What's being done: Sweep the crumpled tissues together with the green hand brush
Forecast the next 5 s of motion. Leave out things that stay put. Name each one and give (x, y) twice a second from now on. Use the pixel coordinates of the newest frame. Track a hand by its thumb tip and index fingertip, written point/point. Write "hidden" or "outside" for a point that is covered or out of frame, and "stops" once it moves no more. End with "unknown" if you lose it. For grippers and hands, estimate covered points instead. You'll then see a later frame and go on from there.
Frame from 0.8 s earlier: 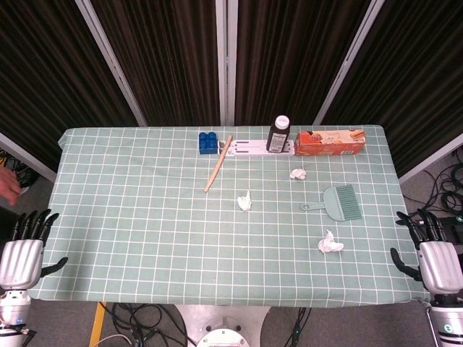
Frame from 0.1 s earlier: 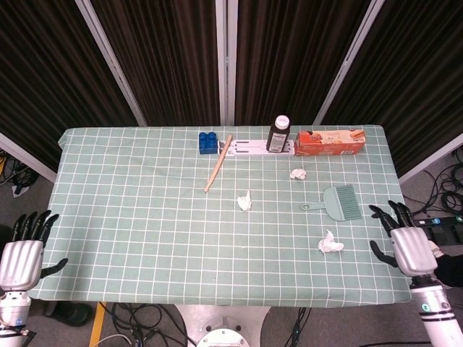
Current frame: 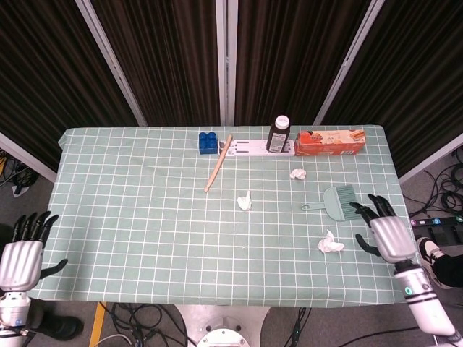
green hand brush: (337, 204) (337, 204) (337, 204) (338, 203) (338, 203) (333, 189) (308, 180) (271, 189) (258, 197) (294, 209) (334, 232)
small crumpled white tissue: (298, 174) (298, 174) (298, 174) (298, 174) (298, 174) (298, 174) hidden hidden (247, 190) stops
right robot hand: (357, 235)/(350, 204) (321, 214)/(312, 192) (317, 213)/(309, 195) (315, 212)/(307, 196) (314, 212)/(307, 197) (312, 197)/(307, 185) (292, 183)/(288, 172) (258, 188)/(254, 178) (246, 201)/(242, 191) (282, 211)/(278, 200) (327, 228)/(327, 217)

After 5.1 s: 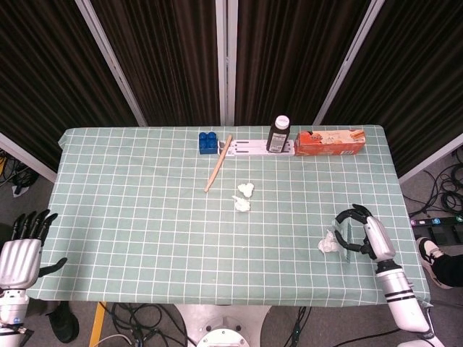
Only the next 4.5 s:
green hand brush: (342, 237) (307, 230) (270, 210) (250, 194) (251, 191) (247, 189) (239, 195) (248, 202) (293, 200) (317, 203)
small crumpled white tissue: (246, 189) (246, 189) (246, 189) (245, 189) hidden hidden hidden (229, 205) stops
pointed crumpled white tissue: (242, 205) (242, 205) (241, 205) (240, 205) (240, 204) (240, 204) (236, 211) (229, 220) stops
large crumpled white tissue: (330, 244) (301, 235) (266, 225) (248, 218) (247, 217) (247, 216) (246, 221) (244, 227) stops
left robot hand: (66, 259)/(57, 214) (63, 260)/(53, 215) (61, 261)/(51, 216) (61, 262)/(51, 216) (59, 263)/(49, 218) (58, 264)/(47, 219) (57, 264)/(45, 219) (59, 262)/(48, 218) stops
right robot hand: (336, 231)/(337, 220) (298, 226)/(298, 215) (259, 206)/(259, 195) (237, 190)/(237, 180) (237, 190)/(234, 179) (233, 189)/(228, 178) (224, 195)/(219, 186) (235, 205)/(230, 195) (278, 207)/(273, 196) (309, 211)/(301, 190)

